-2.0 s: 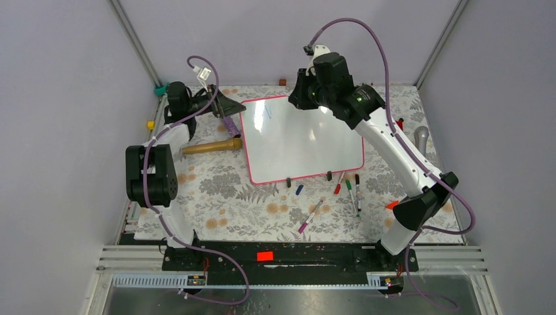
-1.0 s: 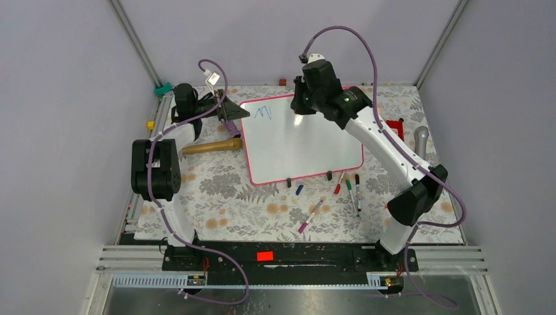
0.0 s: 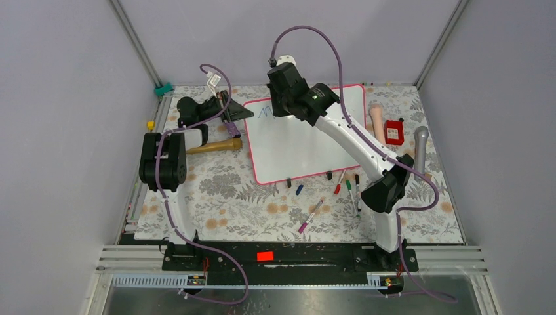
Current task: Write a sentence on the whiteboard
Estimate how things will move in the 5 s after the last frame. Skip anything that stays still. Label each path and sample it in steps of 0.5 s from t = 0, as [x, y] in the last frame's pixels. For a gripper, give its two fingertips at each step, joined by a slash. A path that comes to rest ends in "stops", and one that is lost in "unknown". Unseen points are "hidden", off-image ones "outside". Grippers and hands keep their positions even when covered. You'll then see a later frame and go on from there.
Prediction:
robot's right gripper: [277, 107]/[278, 107] [281, 116]/[282, 116] [283, 109]/[284, 109] [282, 110]/[283, 109] [282, 111]/[284, 110] [280, 113]/[282, 112] [285, 119]/[287, 118] [286, 113]/[288, 113] [281, 111]/[282, 111] [279, 114]/[281, 114] [301, 107]/[303, 107]

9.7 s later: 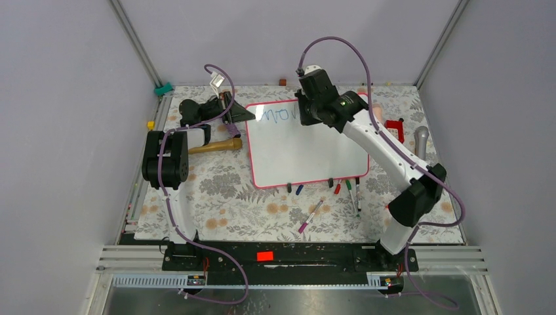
robot's right gripper: [303, 117]/[304, 117] [305, 114]/[306, 114] [304, 114]/[305, 114] [308, 115]/[309, 115] [307, 108]/[309, 108] [303, 113]/[305, 113] [308, 121]/[309, 121] [317, 123]/[319, 122] [328, 124]/[330, 124] [342, 134]/[344, 133] [335, 141]/[337, 141]

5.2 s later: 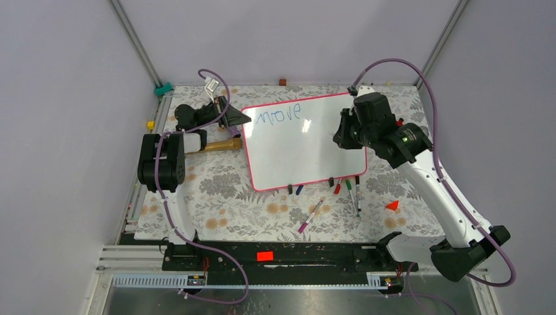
robot's right gripper: [336, 138]/[337, 138] [323, 131]/[324, 131] [319, 118]/[320, 118] [324, 116]/[325, 116] [325, 116]/[327, 116] [323, 118]/[324, 118] [325, 126]/[326, 126] [323, 116]/[325, 116] [327, 126]/[329, 126] [329, 114]/[331, 114] [332, 116]/[334, 116]

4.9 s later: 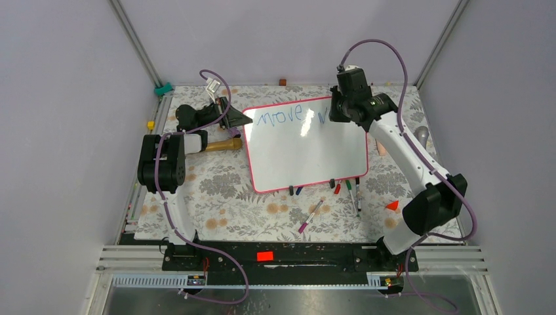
robot's right gripper: [332, 115]/[333, 115] [332, 112]/[334, 113] [330, 113]/[332, 113] [335, 127]/[336, 127] [335, 113]/[336, 113] [344, 111]/[346, 112] [340, 109]/[342, 109] [342, 108]/[344, 109] [343, 108]/[344, 108] [342, 112]/[343, 112] [344, 113]/[345, 113]

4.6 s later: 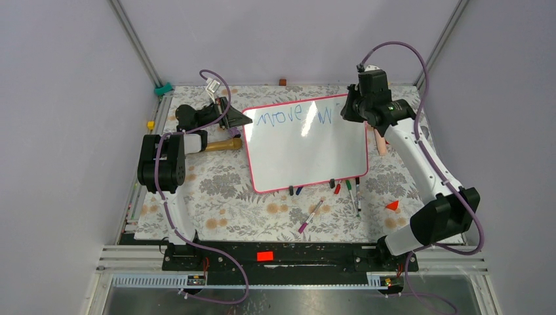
robot's right gripper: [343, 113]/[345, 113] [343, 114]/[344, 114] [343, 124]/[345, 124] [345, 124]/[346, 124] [346, 112]/[347, 113] [350, 114]/[352, 114] [351, 106]/[353, 107] [347, 112]/[349, 113] [350, 124]/[351, 124] [352, 111]/[354, 112] [354, 109]/[355, 109]

